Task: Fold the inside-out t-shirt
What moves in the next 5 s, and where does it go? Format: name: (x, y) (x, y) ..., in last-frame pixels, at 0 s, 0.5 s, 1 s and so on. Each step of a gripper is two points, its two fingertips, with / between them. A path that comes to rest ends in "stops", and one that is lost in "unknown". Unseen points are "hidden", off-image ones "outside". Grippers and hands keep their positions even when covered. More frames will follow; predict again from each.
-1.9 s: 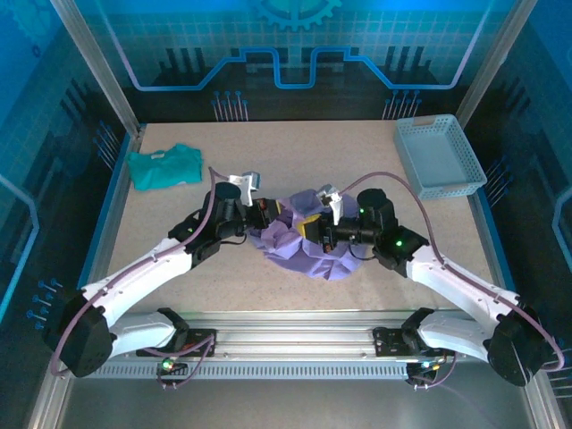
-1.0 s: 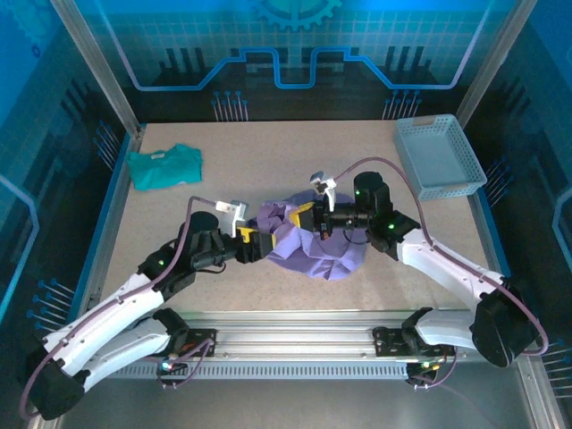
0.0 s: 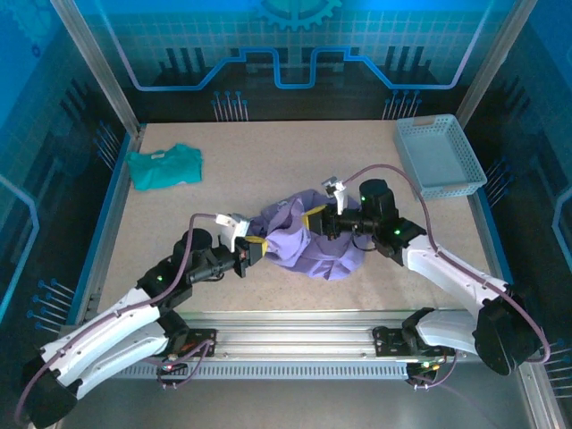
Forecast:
purple t-shirt: (312, 236) (313, 236) (313, 236) (316, 233) (316, 234) (312, 232) (312, 237) (313, 242) (313, 246) (288, 191) (275, 176)
robot's left gripper: (266, 242)/(266, 243) (269, 247)/(269, 247) (259, 247)/(259, 248) (260, 229)/(260, 229) (275, 235)/(276, 236) (243, 205)/(243, 205) (269, 250)/(276, 255) (242, 211)/(259, 207) (263, 221)/(266, 219) (239, 131)/(239, 131) (247, 235)/(256, 236)
robot's right gripper: (303, 218)/(306, 216) (301, 210)/(311, 203) (291, 227)/(294, 225) (323, 187)/(323, 187) (332, 196)/(332, 195) (313, 198)/(313, 198) (332, 242)/(337, 240) (300, 190)/(320, 184) (299, 197)/(303, 196) (311, 99)/(311, 99) (330, 221)/(339, 218)

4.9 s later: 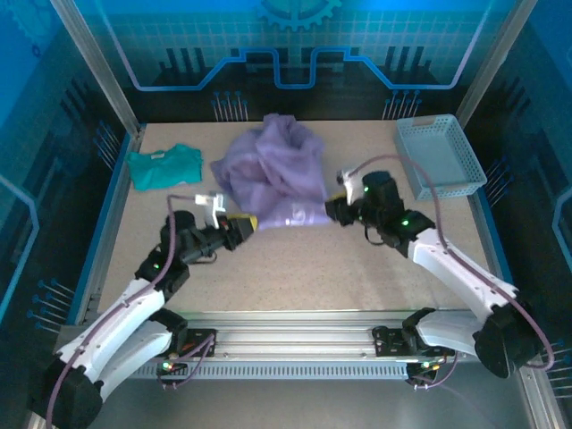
purple t-shirt: (275, 173) (274, 188) (274, 191) (281, 204) (284, 215) (284, 217) (286, 218) stops
robot's left gripper: (249, 216)/(255, 218) (238, 227)/(255, 225) (243, 231)/(256, 228) (246, 230)/(247, 230) (236, 236)/(257, 238) (277, 209)/(296, 222) (292, 203)/(293, 203) (288, 208)/(289, 208) (287, 209)/(287, 209) (284, 208)/(284, 208) (270, 199)/(271, 199)
robot's right gripper: (327, 201)/(334, 198) (286, 213)/(300, 204) (281, 204)/(287, 198) (314, 188)/(314, 188) (316, 207)/(316, 207) (314, 206)/(314, 206) (324, 197)/(325, 197) (317, 207)/(328, 199) (299, 223)/(307, 217) (299, 213)/(301, 212) (299, 216)/(299, 216)

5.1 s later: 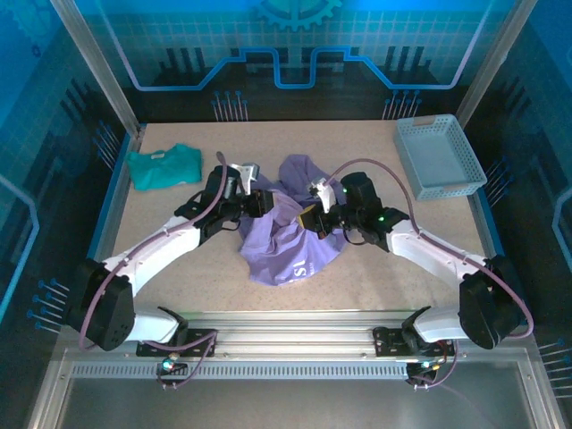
robot's left gripper: (267, 198)/(272, 198) (268, 207)/(282, 213) (285, 209)/(294, 213) (287, 210)/(293, 213) (291, 214)/(293, 215) (291, 213)/(294, 214) (297, 209)/(297, 209) (293, 206)/(293, 206) (281, 198)/(281, 198) stops
robot's right gripper: (298, 217)/(298, 217) (294, 212)/(294, 212) (296, 214)/(296, 214) (298, 214)/(298, 214) (298, 213)/(299, 213) (300, 216)/(300, 216) (314, 207)/(318, 205) (300, 223)/(310, 215) (298, 227)/(298, 227) (301, 241)/(308, 233) (291, 221)/(301, 213)

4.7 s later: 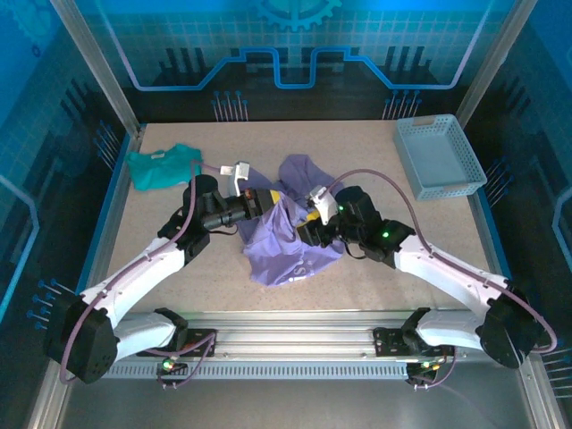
robot's left gripper: (278, 195)/(278, 195) (279, 196)/(279, 196) (262, 195)/(264, 195) (256, 217)/(272, 220) (275, 231)/(284, 236) (279, 223)/(288, 225) (285, 212)/(289, 212) (287, 210)/(287, 210) (286, 208)/(286, 208) (286, 208)/(286, 207) (281, 205)/(281, 205)
robot's right gripper: (298, 227)/(307, 218) (291, 217)/(299, 210) (291, 214)/(291, 214) (292, 213)/(292, 213) (293, 208)/(293, 208) (295, 208)/(295, 208) (296, 207)/(296, 207) (305, 204)/(307, 202) (308, 217)/(315, 210) (295, 227)/(302, 221) (299, 211)/(299, 211)

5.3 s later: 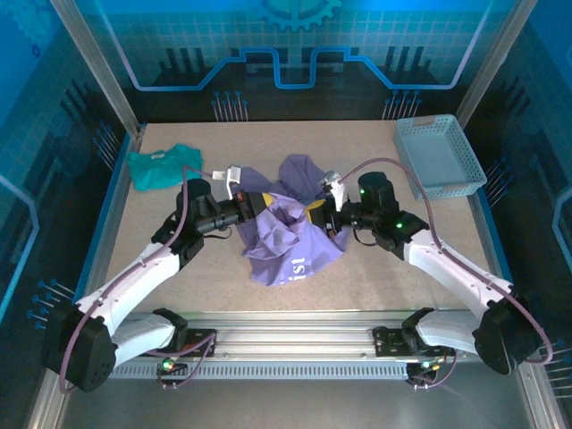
robot's left gripper: (270, 198)/(271, 198) (261, 204)/(267, 203) (272, 220)/(279, 222) (281, 214)/(288, 216) (292, 213)/(292, 213) (290, 206)/(290, 206) (276, 196)/(276, 196) (262, 195)/(269, 194) (264, 219)/(272, 221) (278, 223)/(285, 226) (283, 220)/(283, 220)
robot's right gripper: (306, 211)/(306, 211) (295, 219)/(295, 219) (292, 212)/(292, 212) (293, 212)/(293, 212) (310, 203)/(315, 201) (293, 242)/(307, 228) (290, 224)/(291, 223) (291, 227)/(291, 226) (291, 221)/(291, 221) stops

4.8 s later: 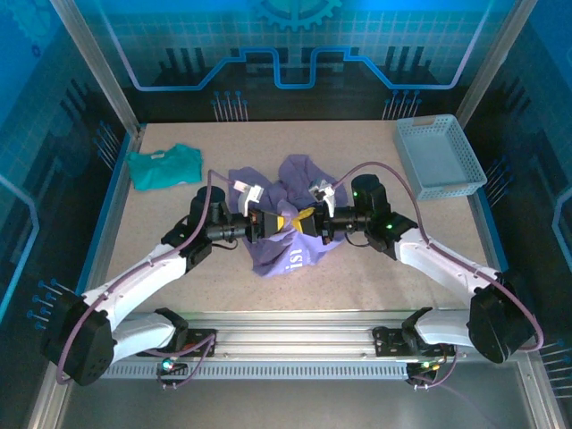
robot's left gripper: (283, 220)/(284, 220) (285, 222)/(285, 222) (278, 211)/(278, 211) (277, 205)/(277, 205) (272, 201)/(277, 202) (263, 208)/(277, 216) (267, 211)/(282, 222) (275, 201)/(289, 212) (283, 199)/(291, 205) (286, 200)/(286, 200) (279, 210)/(279, 210)
robot's right gripper: (294, 222)/(294, 222) (292, 209)/(292, 209) (298, 212)/(307, 204) (276, 227)/(285, 217) (303, 208)/(303, 208) (306, 219)/(306, 218) (305, 215)/(305, 215) (306, 218)/(306, 218) (306, 218)/(306, 218) (309, 214)/(310, 214) (310, 189)/(310, 189)

